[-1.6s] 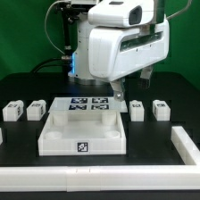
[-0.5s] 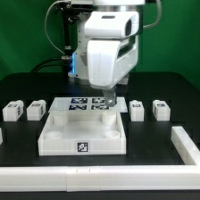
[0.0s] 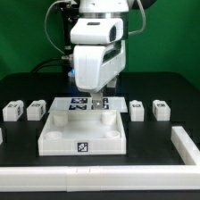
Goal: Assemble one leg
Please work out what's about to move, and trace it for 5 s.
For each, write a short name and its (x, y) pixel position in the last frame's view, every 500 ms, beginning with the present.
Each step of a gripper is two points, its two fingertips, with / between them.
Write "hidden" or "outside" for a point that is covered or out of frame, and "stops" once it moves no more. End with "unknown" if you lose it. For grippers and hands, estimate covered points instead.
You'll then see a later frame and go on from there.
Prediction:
white square tabletop: (83, 132) (83, 132) (83, 132) (83, 132) (83, 131) (83, 131) (83, 131) (110, 137) (128, 143) (131, 143) (133, 144)
gripper: (100, 107)/(109, 97) (96, 105)/(99, 97) (91, 109)/(92, 100) (87, 120)/(87, 110) (87, 120)/(88, 112) (88, 117)/(88, 116) (93, 117)/(93, 116) (118, 124)/(118, 123) (127, 130)/(127, 129) (135, 130)/(134, 129) (135, 133)/(133, 126)

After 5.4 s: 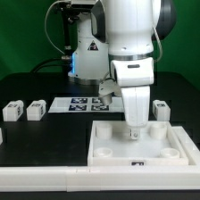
white table leg with tags: (161, 110) (161, 110) (161, 110) (161, 110) (161, 110) (161, 110) (161, 110) (161, 110) (161, 110) (162, 110) (162, 105)
gripper: (135, 136)/(132, 124) (136, 132)/(134, 120) (136, 116)/(139, 106) (127, 116)/(146, 107) (144, 109)/(173, 105) (157, 108)/(185, 104) (155, 104)/(182, 102) (152, 107)/(178, 105) (152, 112)/(178, 110) (152, 113)/(176, 111) (157, 113)/(169, 112)

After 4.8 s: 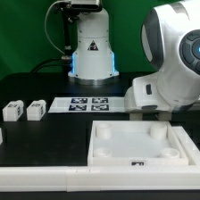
white table leg with tags: (163, 110) (160, 98) (157, 87) (153, 84) (153, 84) (160, 89) (167, 96) (161, 102) (170, 112) (174, 117) (175, 119)
gripper: (157, 113)/(169, 112) (154, 104)/(166, 104) (151, 89)/(164, 89) (153, 93)/(166, 92) (148, 81)/(162, 79) (154, 88)/(169, 85) (161, 94)/(177, 91) (148, 96)/(164, 94) (158, 102)/(175, 100) (165, 112)/(182, 109) (167, 115)/(184, 112)

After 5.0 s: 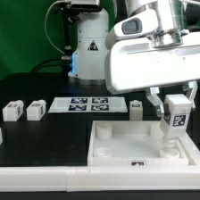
white table leg with tags: (175, 119) (178, 124) (176, 129) (173, 133) (171, 133) stops
gripper: (167, 115)/(184, 112) (170, 117)/(187, 115) (167, 124)/(184, 122) (166, 127)/(182, 125) (164, 129)/(180, 126) (155, 128)/(191, 123) (151, 130)/(187, 124) (156, 128)/(191, 119) (154, 129)/(189, 119) (164, 126)/(180, 122) (160, 125)/(177, 126)

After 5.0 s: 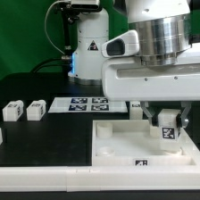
white table leg with tags: (170, 132) (173, 133) (174, 134) stops
gripper: (160, 125)/(177, 126) (162, 124)/(174, 128) (158, 122)/(185, 130) (156, 125)/(197, 123) (158, 129)/(194, 122) (166, 128)/(183, 124) (165, 127)/(184, 127) (170, 124)/(184, 129) (169, 124)/(187, 131) (159, 126)/(198, 130) (155, 129)/(192, 125)

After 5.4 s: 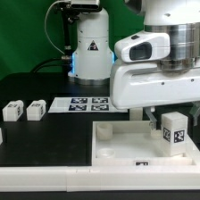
gripper: (158, 128)/(188, 124) (165, 127)/(182, 125) (169, 126)/(185, 129) (175, 125)/(184, 131) (164, 123)/(194, 133) (159, 126)/(198, 128) (160, 130)/(197, 124) (167, 129)/(184, 126) (166, 127)/(184, 128) (168, 126)/(183, 130) (161, 124)/(192, 132)

